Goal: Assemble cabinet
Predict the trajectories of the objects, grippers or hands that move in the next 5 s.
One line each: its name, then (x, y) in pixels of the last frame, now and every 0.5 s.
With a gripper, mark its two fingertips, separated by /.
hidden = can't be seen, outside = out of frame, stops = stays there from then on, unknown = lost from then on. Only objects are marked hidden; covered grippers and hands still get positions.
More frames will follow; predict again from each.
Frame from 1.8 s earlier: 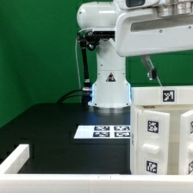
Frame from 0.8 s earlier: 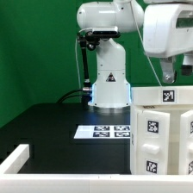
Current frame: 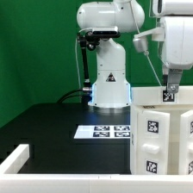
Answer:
white cabinet top: (168, 95) (167, 95) (165, 95) (163, 96) (163, 96) (159, 96) (161, 96) (163, 96) (166, 96) (168, 96) (172, 97)
white cabinet door with handle: (153, 145) (153, 145) (152, 145) (150, 144) (143, 143) (132, 140) (131, 139) (133, 138) (135, 137) (135, 136) (138, 135)
white cabinet door with handle: (191, 146) (191, 146) (191, 146) (189, 146) (181, 147) (166, 148) (163, 149) (162, 149) (162, 150) (159, 149) (158, 149)
gripper: (172, 91)/(168, 84) (169, 95)/(165, 88) (164, 96)/(163, 90) (157, 96)/(169, 90) (149, 94)/(176, 91) (146, 94)/(176, 92) (150, 94)/(176, 93) (162, 93)/(175, 95) (171, 92)/(172, 94) (181, 92)/(167, 95) (182, 89)/(171, 93)

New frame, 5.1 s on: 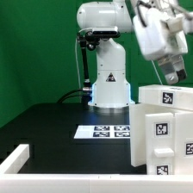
white cabinet top: (174, 97) (174, 97) (174, 97) (174, 97) (174, 97) (174, 97) (174, 97) (174, 97) (175, 98) (177, 98) (179, 99)
white cabinet body: (172, 142) (172, 142) (172, 142) (172, 142) (172, 142) (172, 142) (172, 142) (172, 142) (173, 142) (175, 143) (177, 143)
white cabinet door with handle: (141, 135) (142, 135) (142, 135) (142, 135) (142, 135) (142, 135) (142, 135) (142, 135) (143, 134) (146, 134) (150, 134)
white cabinet door with handle: (160, 148) (160, 148) (160, 148) (160, 148) (160, 148) (160, 148) (160, 148) (158, 148) (155, 148) (156, 148) (159, 149)
gripper: (182, 83)/(173, 87) (178, 79)/(183, 77) (176, 79)/outside (169, 82)/outside (167, 83)/outside (171, 85)/(191, 82) (168, 93)/(189, 89) (167, 98)/(188, 94) (162, 98)/(191, 96) (162, 98)/outside (166, 97)/(191, 99)

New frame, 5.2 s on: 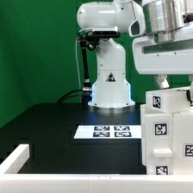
gripper: (169, 97)/(191, 99) (167, 97)/outside (166, 87)/outside (170, 85)/outside (173, 85)/outside (184, 88)/(191, 84) (188, 90)/(181, 84) (191, 92)/(171, 85) (191, 103)/(169, 93) (186, 103)/(170, 95) (177, 102)/(175, 95)

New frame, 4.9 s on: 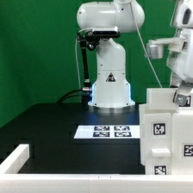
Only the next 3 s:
white cabinet top: (180, 99) (177, 98) (178, 98) (176, 98) (174, 98) (173, 98) (171, 98)
white cabinet body: (177, 143) (175, 142) (174, 142) (173, 142) (171, 142) (170, 142) (168, 142)
white cabinet door with handle: (150, 134) (150, 132) (151, 130) stops
white cabinet door with handle: (158, 148) (150, 145) (147, 144) (145, 144) (142, 143) (138, 143) (136, 143)
gripper: (180, 102)/(174, 95) (168, 100)/(181, 96) (164, 98)/(186, 97) (160, 98)/(190, 99) (161, 96)/(191, 100) (162, 96)/outside (157, 84)/(191, 88)

